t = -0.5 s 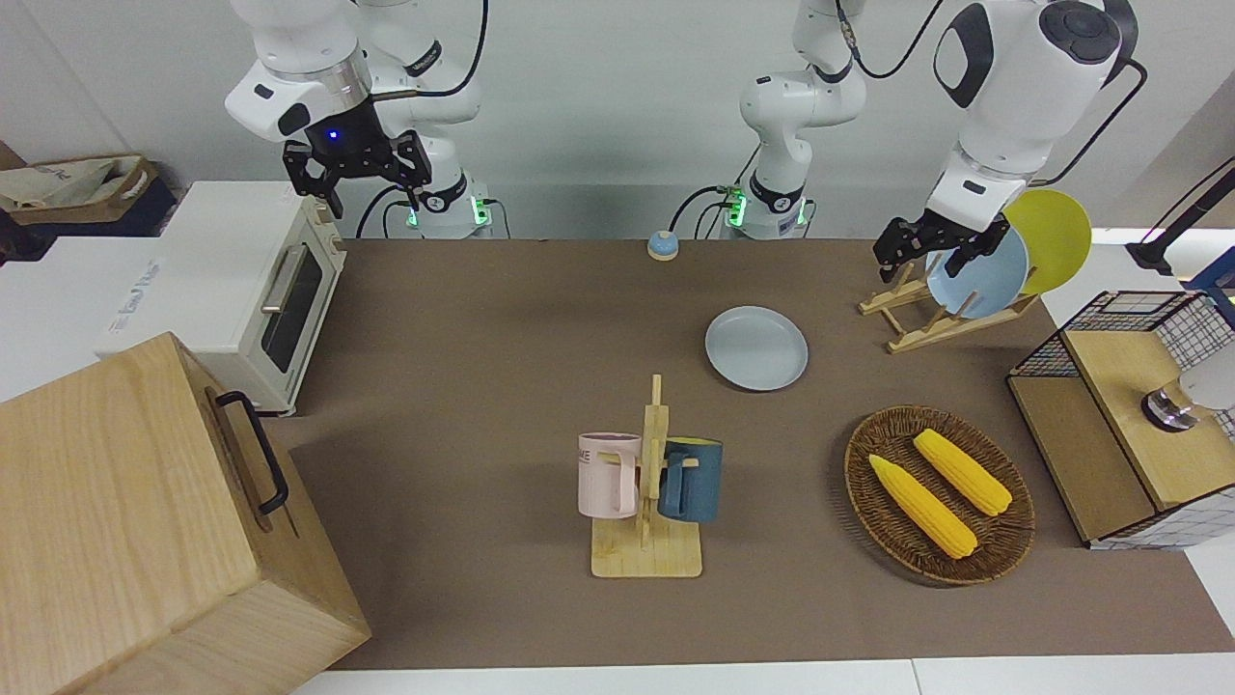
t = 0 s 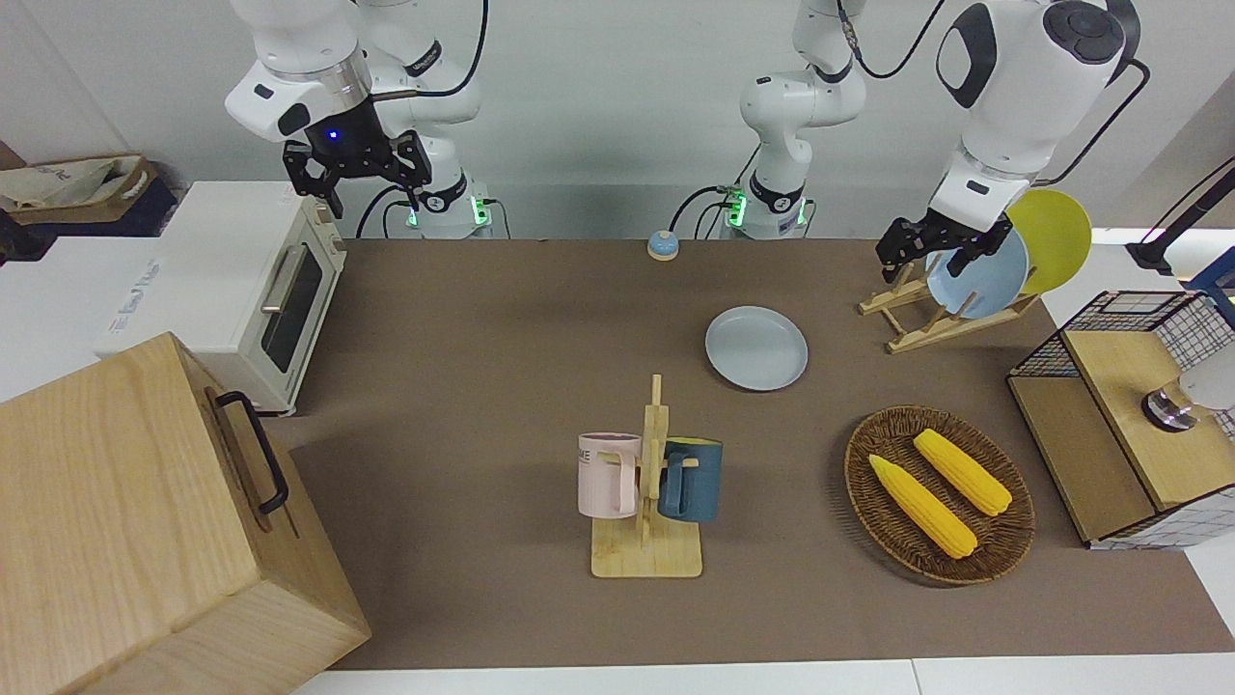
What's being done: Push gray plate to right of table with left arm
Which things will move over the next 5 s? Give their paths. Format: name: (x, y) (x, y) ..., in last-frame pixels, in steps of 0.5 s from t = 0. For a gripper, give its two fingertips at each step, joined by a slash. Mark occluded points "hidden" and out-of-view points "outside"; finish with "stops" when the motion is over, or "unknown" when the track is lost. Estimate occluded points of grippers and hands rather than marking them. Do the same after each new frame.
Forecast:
gray plate: (756, 347) (756, 347) (756, 347) (756, 347) (756, 347) (756, 347) (754, 347) (754, 347) (745, 348) (709, 350) (673, 352)
robot's left gripper: (889, 278)/(949, 272) (888, 277)/(947, 270) (874, 274)/(930, 268) (829, 284)/(878, 277) (788, 310)/(832, 301) (778, 333)/(820, 325) (789, 343)/(798, 341) (794, 341)/(796, 341) (794, 342)/(795, 341) (763, 340)/(764, 339) (712, 337)/(713, 336)

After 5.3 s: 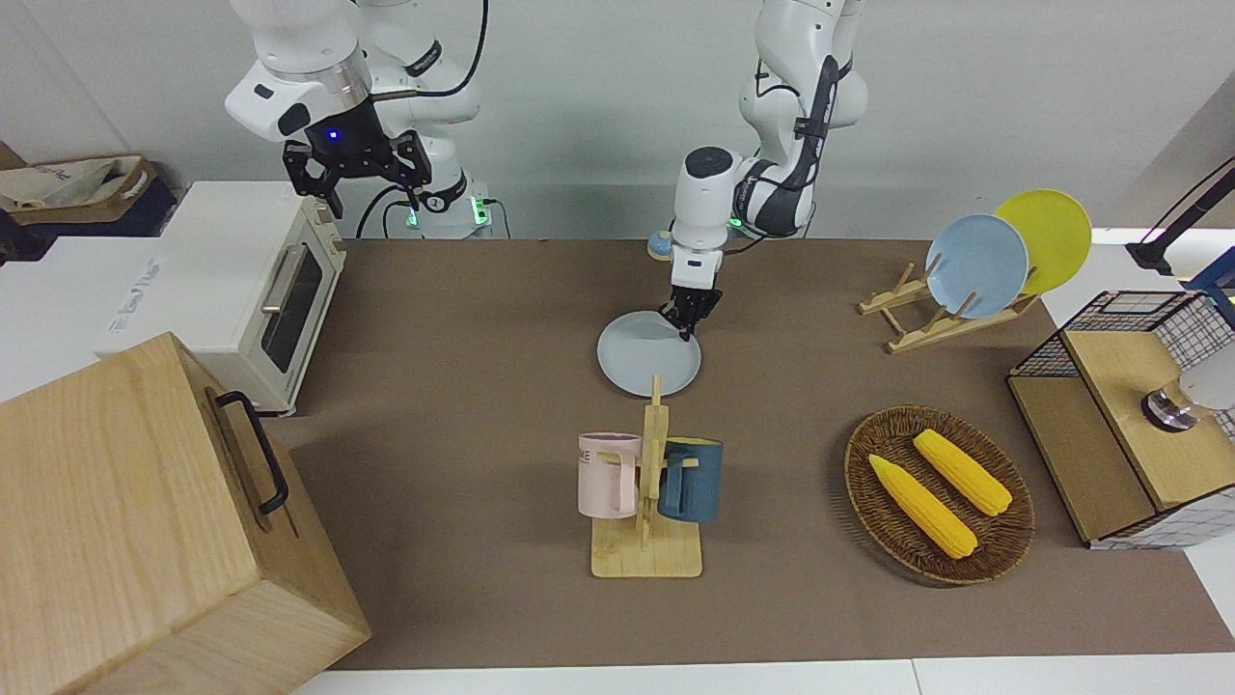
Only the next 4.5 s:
gray plate: (648, 353) (609, 355) (590, 357) stops
robot's left gripper: (685, 338)/(687, 338) (645, 338)/(647, 337) (627, 338)/(629, 337) (622, 340)/(629, 336) (609, 346)/(643, 327) (629, 343)/(671, 324) (705, 319)/(754, 304) (779, 293)/(833, 283) (831, 258)/(891, 255) (838, 255)/(899, 252)

